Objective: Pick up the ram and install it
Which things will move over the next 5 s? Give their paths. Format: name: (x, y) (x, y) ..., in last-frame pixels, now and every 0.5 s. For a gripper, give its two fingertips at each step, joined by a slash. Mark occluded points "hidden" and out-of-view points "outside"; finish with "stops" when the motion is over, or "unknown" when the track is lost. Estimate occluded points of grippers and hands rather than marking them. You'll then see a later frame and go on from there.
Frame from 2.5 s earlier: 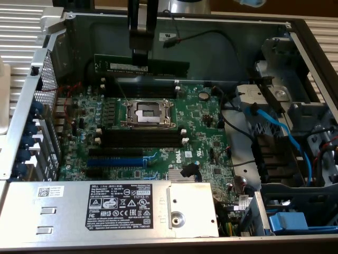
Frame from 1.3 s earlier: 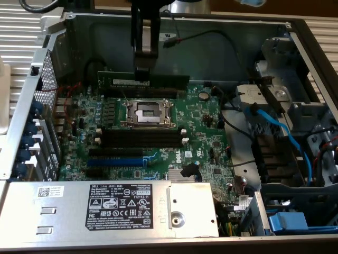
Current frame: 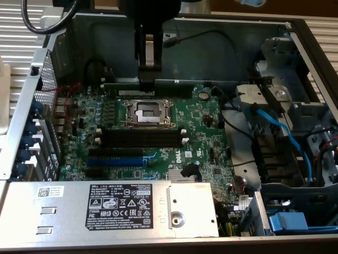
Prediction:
green RAM stick: (148, 91) (150, 95) (150, 98) (150, 103) (150, 109) (149, 114) (149, 119) (148, 121) (147, 123) (145, 124) (144, 126)
gripper: (145, 91)/(145, 92) (147, 95)/(147, 96) (147, 99)/(147, 100) (147, 104)/(147, 105) (147, 110)/(147, 111) (147, 115)/(147, 116) (146, 120)/(146, 121) (146, 125)/(146, 126) (144, 126)/(144, 127) (143, 127)/(143, 128) (142, 130)/(142, 131)

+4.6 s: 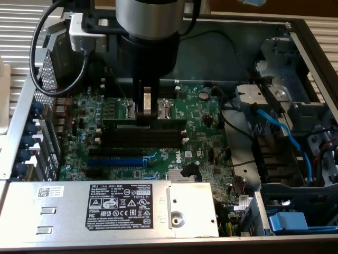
gripper: (143, 127)/(143, 128) (141, 130)/(142, 131) (141, 132)/(141, 133) (141, 132)/(141, 133) (141, 133)/(141, 134) stops

